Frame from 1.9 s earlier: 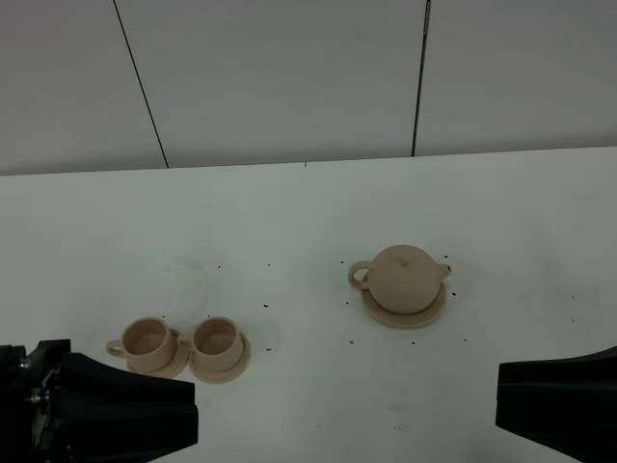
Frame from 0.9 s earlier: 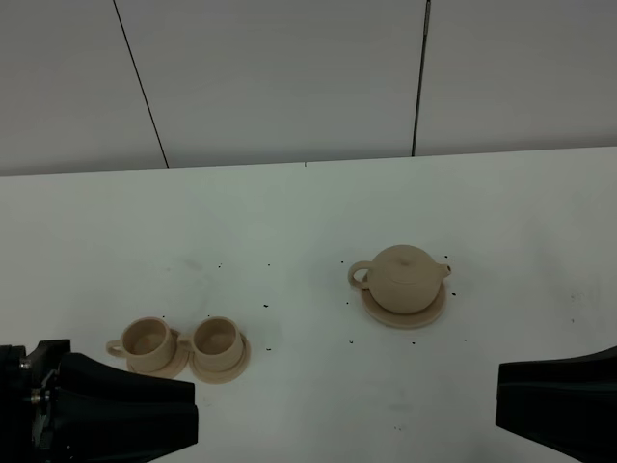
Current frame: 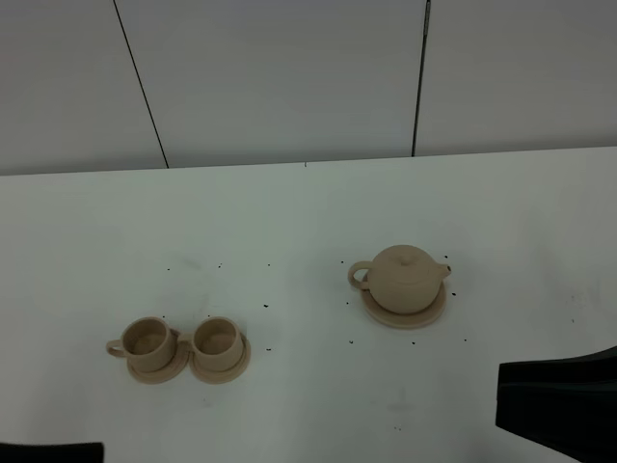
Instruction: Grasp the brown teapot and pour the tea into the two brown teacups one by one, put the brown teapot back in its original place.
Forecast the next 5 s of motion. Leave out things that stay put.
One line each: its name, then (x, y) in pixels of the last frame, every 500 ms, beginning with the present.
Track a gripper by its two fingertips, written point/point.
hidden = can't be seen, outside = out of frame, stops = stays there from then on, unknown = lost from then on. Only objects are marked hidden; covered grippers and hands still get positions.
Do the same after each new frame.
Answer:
right gripper: (499, 374)/(496, 405) (499, 374)/(496, 405) (499, 374)/(496, 405) (499, 374)/(496, 405) (499, 375)/(496, 407) (499, 376)/(496, 408) (502, 362)/(496, 392) (518, 250)/(505, 269) (488, 152)/(483, 167) (432, 163)/(431, 176) (351, 206)/(355, 217)

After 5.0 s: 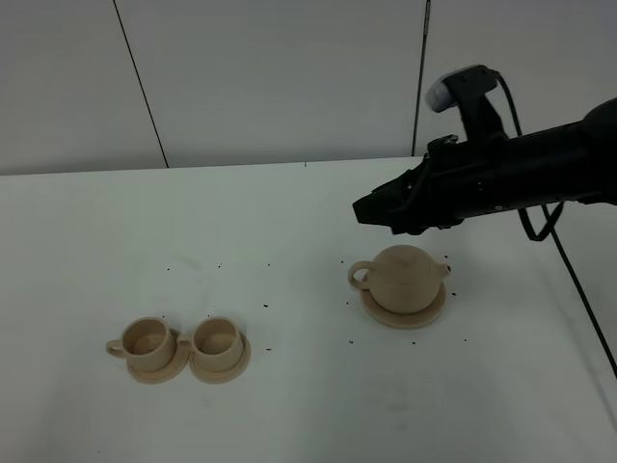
right gripper: (355, 205)/(358, 216) (316, 215)/(322, 224) (337, 232)/(342, 240) (318, 263)/(324, 271) (321, 253)/(328, 261) (325, 257)/(331, 264) (326, 272)/(333, 280) (326, 263)/(333, 271) (326, 269)/(333, 277) (326, 265)/(333, 273) (326, 260)/(333, 268)

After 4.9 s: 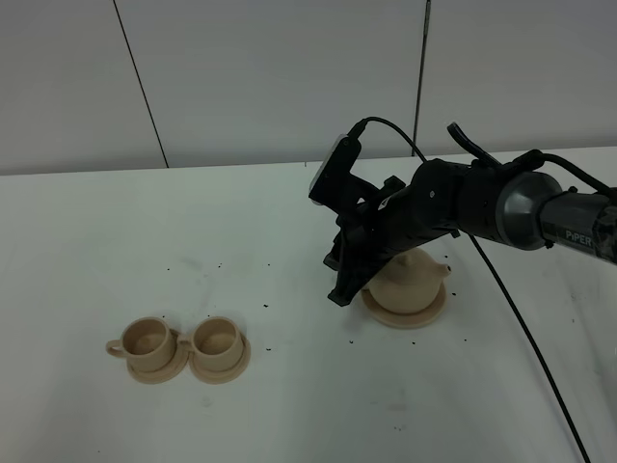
right gripper: (326, 259)/(333, 267) (326, 263)/(333, 270) (330, 272)/(336, 279) (332, 279)/(338, 286) (331, 273)/(338, 281) (331, 274)/(339, 281) (332, 280)/(340, 288) (332, 272)/(339, 280) (333, 280)/(341, 287) (335, 290)/(343, 298) (336, 295)/(344, 302)

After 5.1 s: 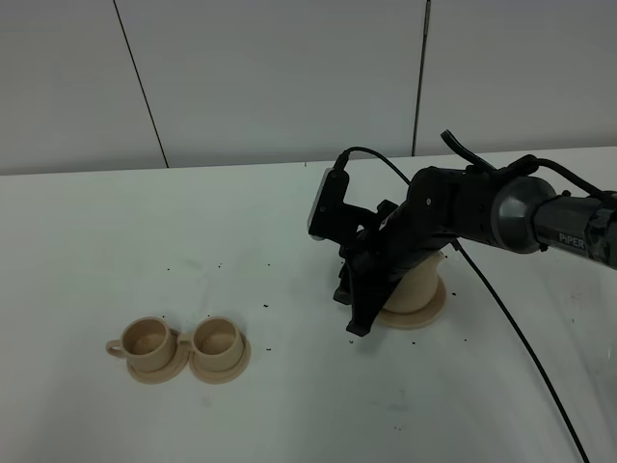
right gripper: (336, 296)/(344, 303) (336, 298)/(344, 306) (336, 303)/(344, 311) (339, 311)/(347, 319) (348, 317)/(356, 324) (355, 315)/(363, 322) (359, 319)/(367, 326) (369, 327)/(377, 334) (383, 330)/(388, 336) (390, 323)/(390, 328) (396, 316)/(392, 321)

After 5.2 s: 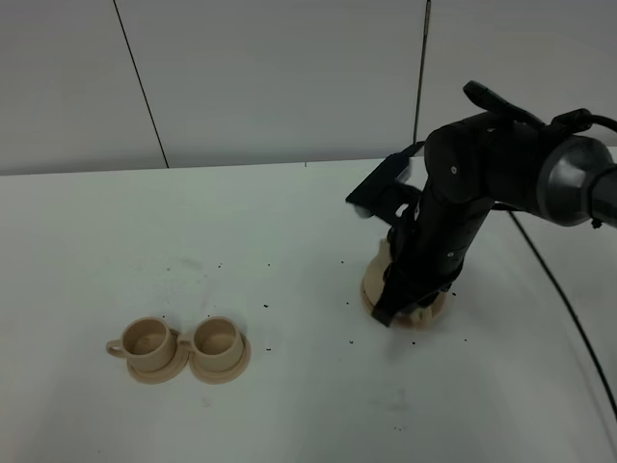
right gripper: (399, 313)/(393, 317) (419, 303)/(411, 309) (432, 290)/(413, 297) (428, 284)/(403, 293) (424, 286)/(392, 296) (421, 288)/(388, 298) (426, 305)/(396, 314) (434, 301)/(404, 312) (439, 298)/(408, 311) (441, 301)/(411, 313) (442, 302)/(413, 315)

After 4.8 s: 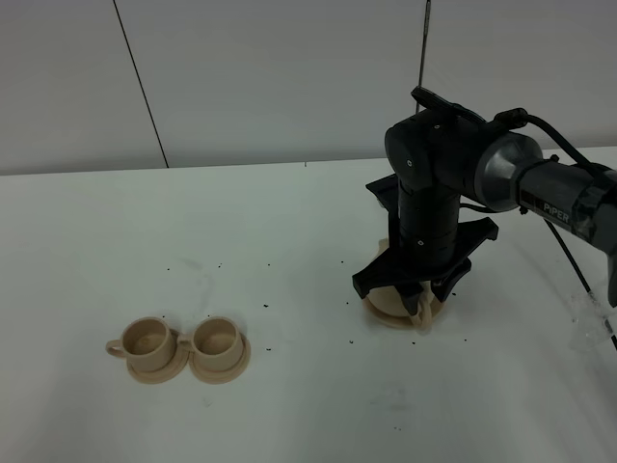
brown teapot: (400, 282) (400, 282) (400, 282) (401, 282) (401, 282) (401, 281) (401, 279) (398, 270) (390, 256) (368, 254) (318, 268)
right gripper: (442, 300)/(413, 313) (442, 306)/(413, 319) (440, 304)/(412, 317) (436, 306)/(420, 314) (435, 307)/(422, 313) (435, 307)/(423, 313) (434, 304)/(423, 310) (432, 292)/(419, 300) (425, 279)/(414, 286) (407, 273)/(399, 281) (365, 281)/(360, 289)

